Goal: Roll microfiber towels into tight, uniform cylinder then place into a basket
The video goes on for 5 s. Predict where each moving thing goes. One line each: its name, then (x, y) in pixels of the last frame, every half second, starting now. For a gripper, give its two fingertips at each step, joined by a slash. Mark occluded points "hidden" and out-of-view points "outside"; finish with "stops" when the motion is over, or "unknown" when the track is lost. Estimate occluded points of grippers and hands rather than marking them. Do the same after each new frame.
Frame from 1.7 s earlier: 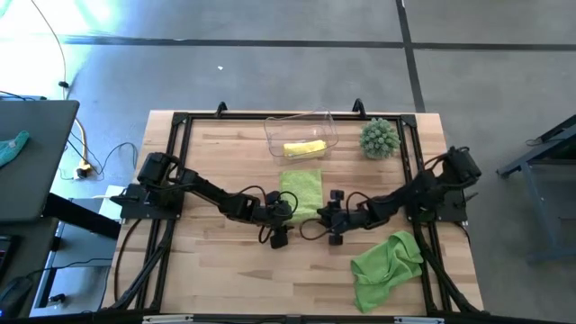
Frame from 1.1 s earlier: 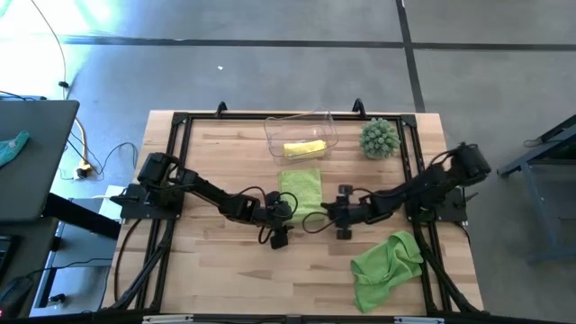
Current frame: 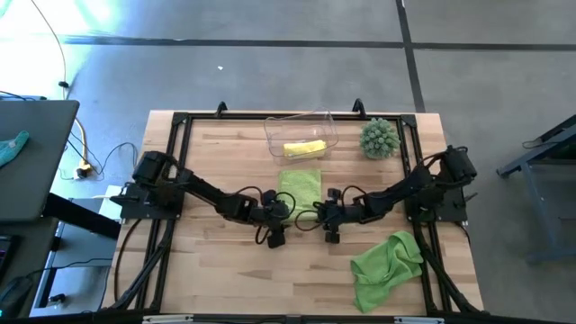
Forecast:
robot's left gripper: (288, 216)/(290, 226) (289, 221)/(289, 233) (288, 207)/(288, 218) (291, 217)/(291, 218) (291, 216)/(291, 217) (291, 217)/(291, 217) (292, 216)/(292, 217) (283, 189)/(283, 198) (295, 205)/(293, 215) (290, 207)/(289, 217) (290, 209)/(290, 213)

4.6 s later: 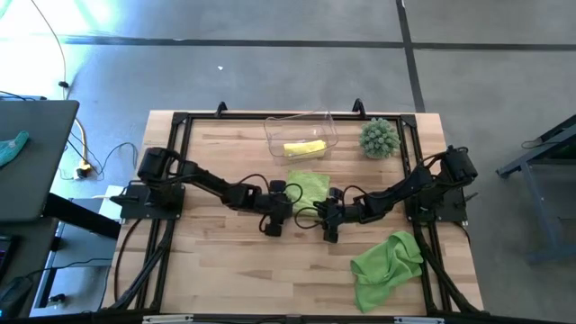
light green microfiber towel: (307, 193) (307, 194) (305, 210) (305, 210) (304, 210) (303, 210) (302, 210) (303, 212) stops
robot's left gripper: (289, 208)/(288, 218) (289, 210)/(290, 213) (288, 232)/(288, 233) (289, 231)/(289, 231) (289, 230)/(289, 231) (290, 229)/(290, 230) (282, 228)/(281, 234) (286, 230)/(283, 240) (287, 220)/(286, 230) (289, 214)/(287, 224) (284, 219)/(283, 225)
robot's right gripper: (317, 221)/(319, 211) (316, 222)/(318, 212) (322, 225)/(322, 214) (318, 235)/(318, 223) (317, 230)/(317, 223) (317, 231)/(319, 223) (318, 229)/(319, 228) (317, 232)/(317, 231) stops

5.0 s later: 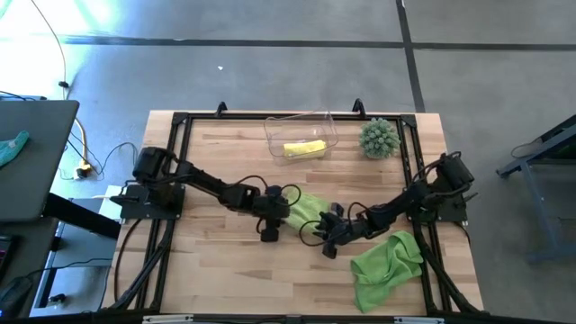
light green microfiber towel: (306, 213) (301, 221) (297, 227) (296, 227) (296, 228) (296, 228) (297, 229) stops
robot's left gripper: (284, 219)/(283, 225) (280, 243)/(280, 244) (280, 244)/(281, 245) (282, 244)/(283, 245) (282, 245)/(282, 247) (268, 236)/(268, 243) (281, 249)/(278, 257) (287, 234)/(284, 244) (285, 235)/(284, 244) stops
robot's right gripper: (315, 234)/(315, 230) (318, 239)/(318, 232) (312, 246)/(311, 236) (313, 248)/(311, 238) (313, 243)/(313, 237) (315, 245)/(315, 244) (314, 245)/(314, 244) (314, 245)/(314, 244) (318, 249)/(317, 244) (316, 249)/(315, 242) (313, 241)/(312, 230)

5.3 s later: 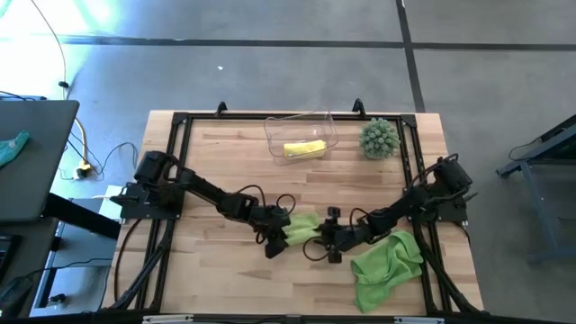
robot's right gripper: (315, 241)/(315, 231) (318, 240)/(318, 239) (316, 245)/(316, 245) (314, 243)/(315, 242) (325, 249)/(324, 241) (318, 251)/(316, 243) (314, 242)/(314, 235) (314, 241)/(315, 238) (311, 248)/(311, 247) (310, 246)/(311, 245) (317, 243)/(315, 235)

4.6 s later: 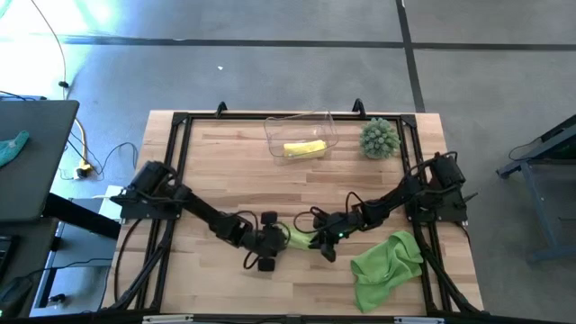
light green microfiber towel: (300, 238) (301, 238) (301, 238) (301, 235) (300, 230) (300, 229) (303, 228) (302, 227) (298, 225) (293, 223) (295, 203)
robot's left gripper: (284, 238)/(284, 246) (286, 242)/(286, 247) (288, 238)/(289, 241) (288, 241)/(288, 245) (289, 240)/(288, 245) (290, 231)/(289, 239) (288, 229)/(289, 236) (288, 228)/(290, 234) (288, 228)/(289, 235) (282, 227)/(282, 233) (274, 229)/(274, 237)
robot's right gripper: (311, 248)/(311, 246) (316, 245)/(314, 237) (309, 251)/(307, 244) (308, 249)/(306, 237) (309, 236)/(310, 230) (308, 234)/(309, 233) (307, 234)/(308, 228) (304, 239)/(302, 230) (297, 233)/(297, 223) (298, 228)/(299, 223) (298, 217)/(298, 216)

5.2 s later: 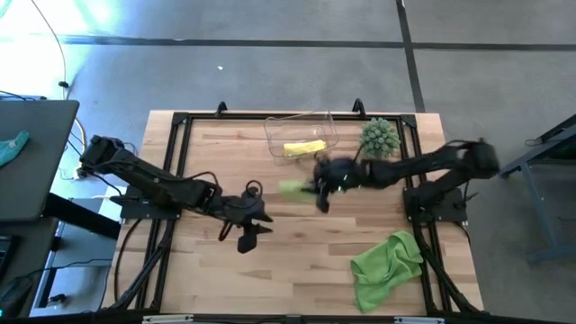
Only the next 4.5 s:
light green microfiber towel: (297, 190) (303, 131) (302, 134) (305, 139) (306, 140) stops
robot's left gripper: (273, 222)/(273, 231) (272, 202)/(273, 210) (271, 187)/(273, 195) (270, 178)/(272, 186) (269, 178)/(272, 186) (268, 179)/(270, 186) (268, 183)/(271, 190) (270, 194)/(272, 202) (269, 205)/(270, 213) (268, 210)/(269, 218)
robot's right gripper: (301, 191)/(301, 190) (308, 129)/(308, 129) (298, 123)/(298, 123) (304, 135)/(304, 135) (305, 142)/(306, 136) (309, 146)/(311, 139) (333, 209)/(334, 201) (363, 262)/(366, 254) (371, 267)/(374, 260) (371, 266)/(373, 258)

